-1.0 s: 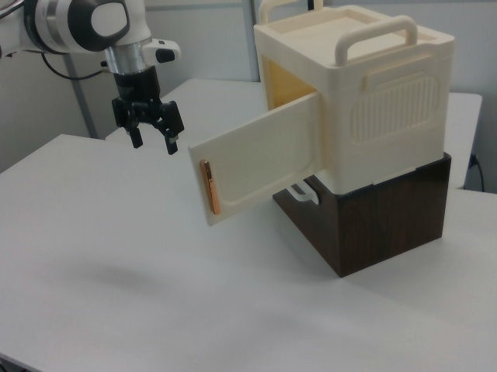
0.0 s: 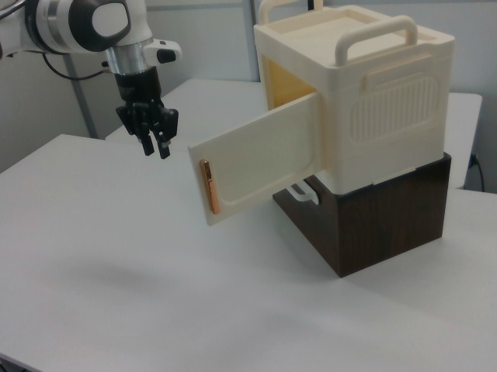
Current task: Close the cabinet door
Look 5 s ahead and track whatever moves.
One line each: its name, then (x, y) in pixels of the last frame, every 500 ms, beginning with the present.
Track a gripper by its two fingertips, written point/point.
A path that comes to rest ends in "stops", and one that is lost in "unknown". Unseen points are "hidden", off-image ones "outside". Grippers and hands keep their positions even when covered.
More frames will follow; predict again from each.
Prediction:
cream cabinet door with copper handle: (260, 157) (260, 157) (260, 157) (260, 157) (260, 157) (260, 157) (259, 156) (256, 139) (263, 126) (279, 118) (291, 112)
gripper: (167, 157)/(151, 154) (159, 156)/(159, 156) (159, 126)/(159, 126) (177, 113)/(177, 113) (202, 133)/(201, 133) (223, 145)/(223, 145) (247, 137)/(247, 137) (245, 118)/(245, 118) (266, 107)/(266, 107) (278, 94)/(278, 94) (290, 90)/(290, 90)

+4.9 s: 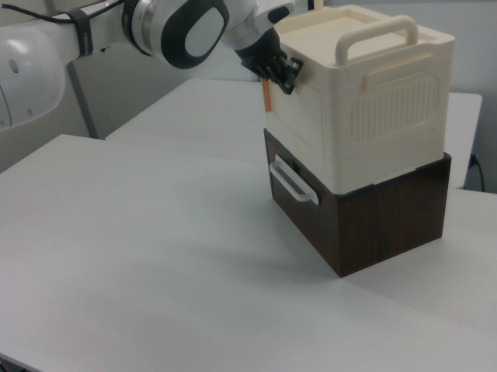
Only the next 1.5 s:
gripper: (290, 90)/(290, 90) (277, 103)/(277, 103) (203, 142)/(203, 142) (160, 147)/(147, 146)

